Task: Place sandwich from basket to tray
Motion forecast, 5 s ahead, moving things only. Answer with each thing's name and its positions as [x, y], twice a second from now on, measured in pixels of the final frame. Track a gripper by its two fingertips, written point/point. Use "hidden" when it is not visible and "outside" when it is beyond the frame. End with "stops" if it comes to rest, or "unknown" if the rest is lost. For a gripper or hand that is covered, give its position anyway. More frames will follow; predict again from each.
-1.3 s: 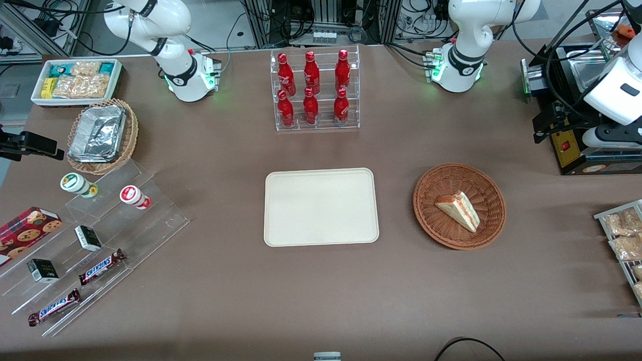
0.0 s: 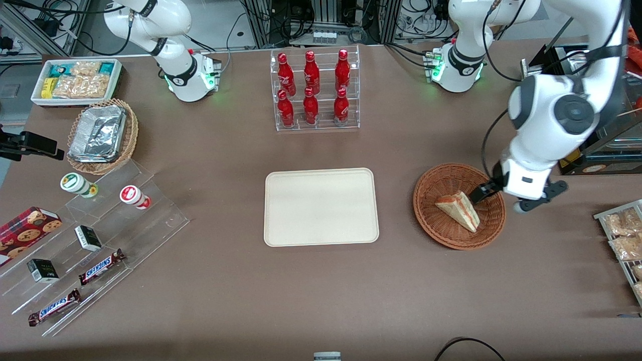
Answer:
triangular sandwich: [459, 211] [459, 211] [459, 211] [460, 212] [464, 208] [450, 200] [384, 206] [331, 209] [320, 210] stops
gripper: [473, 202]/[499, 187] [459, 202]/[479, 184] [451, 210]/[469, 193] [450, 214]/[462, 203] [463, 205]/[470, 200] [448, 190]/[453, 187] [366, 191]/[372, 189] [322, 194]/[328, 194] [318, 200]/[323, 200] [316, 200]/[321, 200] [309, 199]/[326, 200]

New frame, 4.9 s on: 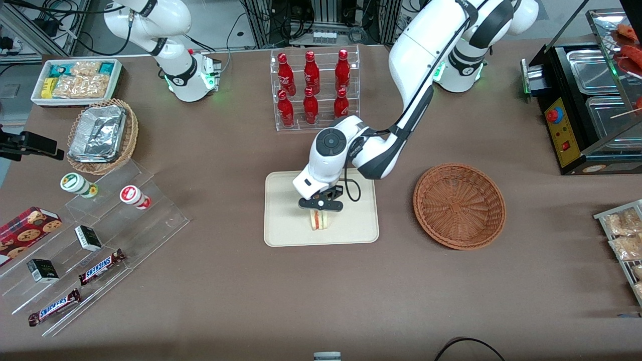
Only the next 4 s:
gripper: [312, 199]/[323, 200] [303, 198]/[331, 199] [335, 194]/[367, 190] [408, 189]/[444, 181] [477, 176]/[516, 170] [512, 172]/[552, 167] [514, 169]/[553, 165] [516, 158]/[556, 155] [534, 137]/[577, 136]

